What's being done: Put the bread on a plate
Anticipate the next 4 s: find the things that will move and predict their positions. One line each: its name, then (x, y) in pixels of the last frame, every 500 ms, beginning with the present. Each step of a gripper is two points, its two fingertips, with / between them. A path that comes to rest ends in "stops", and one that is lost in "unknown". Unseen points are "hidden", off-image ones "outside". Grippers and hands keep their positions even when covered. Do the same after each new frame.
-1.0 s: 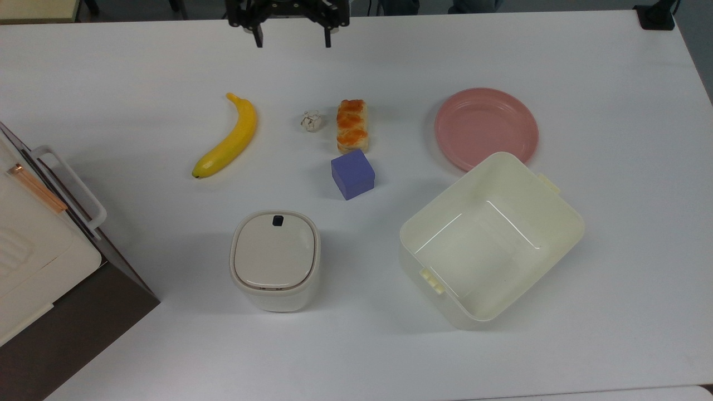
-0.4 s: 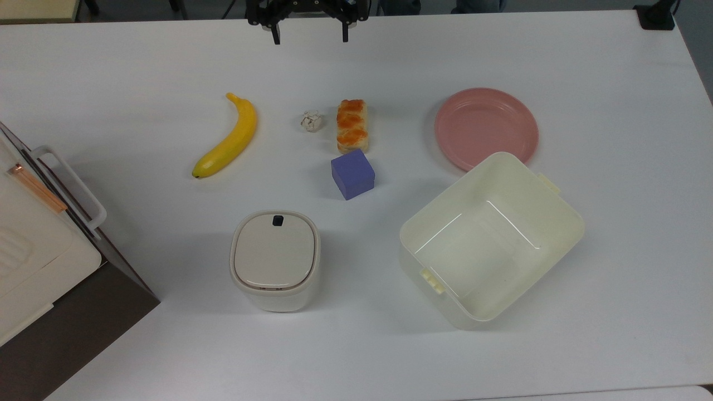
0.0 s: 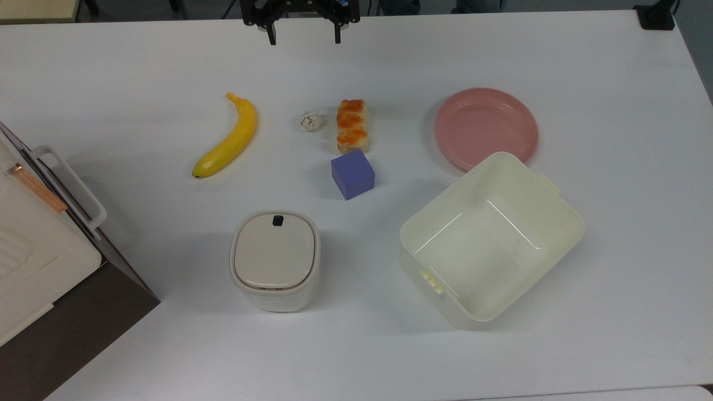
golden bread roll: (352, 126) (352, 126) (352, 126) (352, 126) (353, 127) (406, 116) (469, 103) (474, 120) (472, 126)
gripper: (277, 39)/(335, 38) (283, 47)/(344, 44) (307, 89)/(361, 82) (337, 119)/(381, 112) (337, 129)/(369, 123) (396, 116)/(409, 114) (467, 95)/(489, 94) (469, 114)/(511, 113) (414, 93)/(464, 96)

